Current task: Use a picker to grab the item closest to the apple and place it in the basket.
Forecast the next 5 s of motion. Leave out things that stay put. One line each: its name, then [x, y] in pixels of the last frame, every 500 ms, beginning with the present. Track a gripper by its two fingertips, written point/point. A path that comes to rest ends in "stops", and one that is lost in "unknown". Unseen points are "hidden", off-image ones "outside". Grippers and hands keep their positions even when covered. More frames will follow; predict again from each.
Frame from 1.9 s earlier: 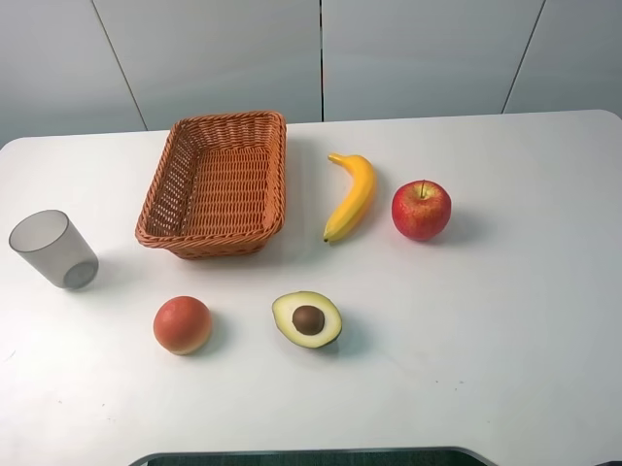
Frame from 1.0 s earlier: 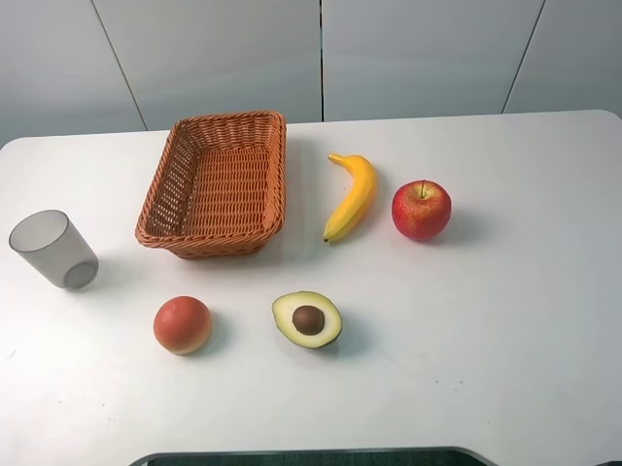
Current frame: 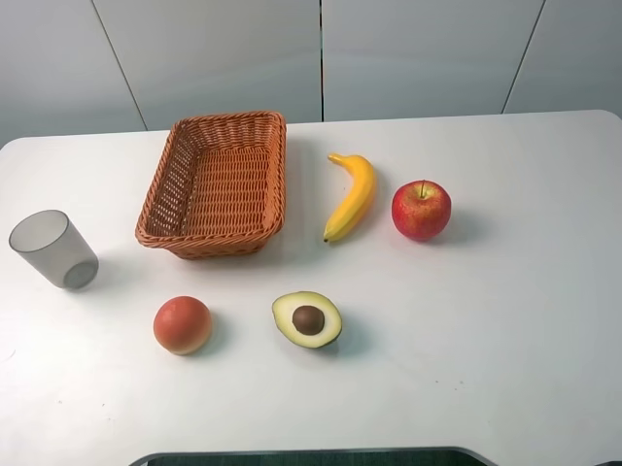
yellow banana: [356, 197] [356, 197] [356, 197] [356, 197] [356, 197] [356, 197] [356, 197] [357, 199] [358, 202] [358, 202] [365, 183]
black robot gripper: outside outside [480, 192]/[573, 163] [396, 146]/[474, 124] [352, 149]/[420, 136] [333, 163]/[397, 154] [330, 185]/[391, 176] [338, 193]/[384, 185] [348, 195]/[375, 190] [348, 195]/[375, 190] [354, 176]/[382, 170]

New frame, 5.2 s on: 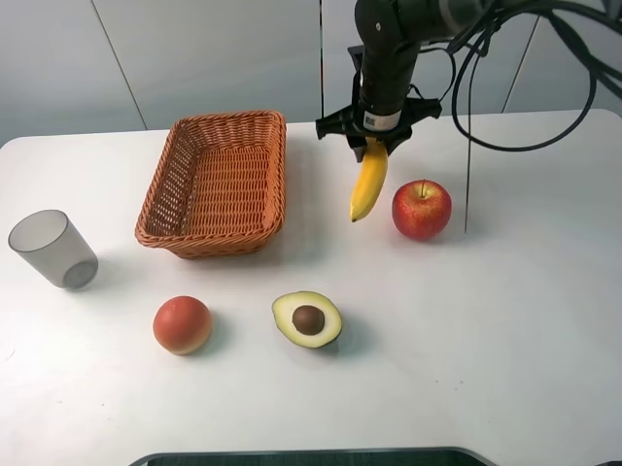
yellow banana: [370, 170] [380, 125] [339, 102] [261, 98] [213, 111] [208, 142] [213, 163] [215, 175] [216, 182] stops
black robot gripper: [359, 162]/[388, 155] [366, 115]/[401, 105] [324, 91]/[361, 81] [248, 87]/[284, 82] [202, 102]/[236, 99] [197, 133]/[229, 131] [199, 144]/[238, 140] [190, 130]/[249, 121] [205, 121]/[277, 106] [296, 135]/[367, 117] [364, 148]/[437, 133]

